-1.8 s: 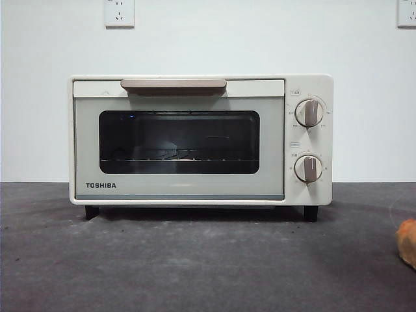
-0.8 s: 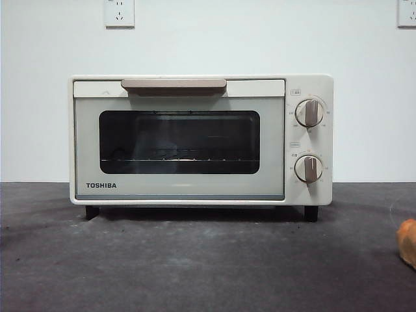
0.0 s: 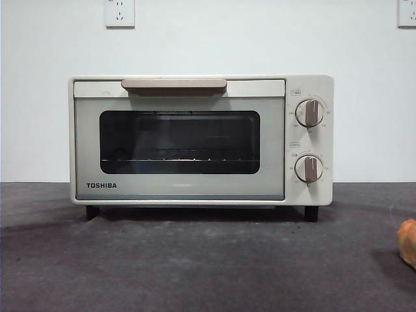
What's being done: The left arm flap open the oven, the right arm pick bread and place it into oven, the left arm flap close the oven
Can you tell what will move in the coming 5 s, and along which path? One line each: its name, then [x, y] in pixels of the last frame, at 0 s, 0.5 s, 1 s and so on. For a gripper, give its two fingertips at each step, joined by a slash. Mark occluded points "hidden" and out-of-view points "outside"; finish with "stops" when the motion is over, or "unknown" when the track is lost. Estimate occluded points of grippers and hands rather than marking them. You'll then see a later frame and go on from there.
braided golden bread: [411, 245] [411, 245] [411, 245] [411, 245] [411, 245] [412, 245] [413, 244] [411, 175] [411, 76] [413, 31] [413, 25]
left gripper: outside outside outside outside outside outside outside [68, 12]/[75, 2] [125, 39]/[130, 32] [156, 71]/[161, 68] [155, 81]/[160, 78]
right gripper: outside outside outside outside outside [407, 163]/[415, 158] [403, 261]/[415, 253] outside outside outside outside

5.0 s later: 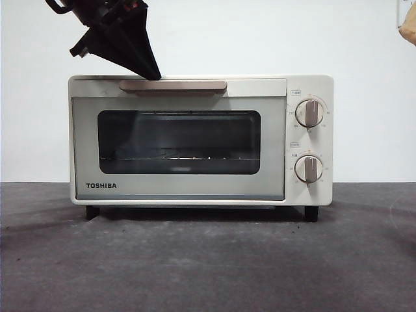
braided golden bread: [413, 25] [413, 25] [412, 22] [411, 19] [407, 16] [354, 9] [220, 55] [211, 101] [208, 140] [223, 139] [223, 144]
oven door with glass window and brown handle: [179, 139] [177, 142] [173, 163] [171, 188] [170, 216] stops
left gripper: [155, 81]/[161, 77] [150, 100]/[156, 97] [137, 150]/[144, 144] [128, 196]/[135, 188] [122, 208]/[129, 201] [85, 110]/[94, 102] outside outside outside outside outside
right gripper: outside outside outside outside outside outside [220, 26]/[241, 56] [206, 81]/[230, 100] [202, 126]/[227, 138] [215, 126]/[239, 138] [209, 120]/[247, 139]

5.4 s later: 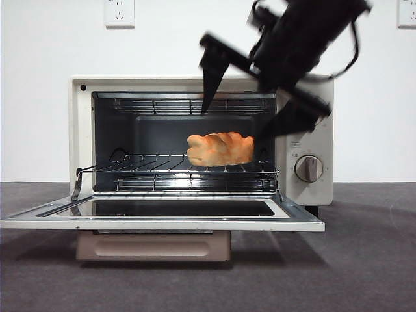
braided golden bread: [220, 150] [220, 150] [220, 150] [220, 150] [220, 150] [221, 149] [221, 148] [221, 143] [221, 139] [221, 144] [221, 144]
oven door with glass window and brown handle: [170, 215] [170, 215] [170, 215] [170, 215] [170, 215] [170, 214] [170, 210] [169, 186] [173, 151] [179, 140] [179, 139]
left gripper: outside outside [35, 53]/[45, 47] [3, 166]/[10, 160] outside outside [6, 242]/[12, 234] [28, 210]/[33, 204] [56, 155]/[58, 151] [68, 106]/[69, 103] [73, 32]/[74, 28]
right gripper: [202, 114]/[254, 140] [226, 59]/[290, 96] outside outside outside outside outside outside outside outside outside

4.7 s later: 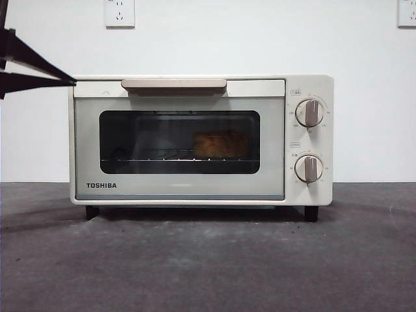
left gripper: [75, 84]/[77, 81] [73, 10]/[73, 6] outside outside outside outside outside outside outside outside outside

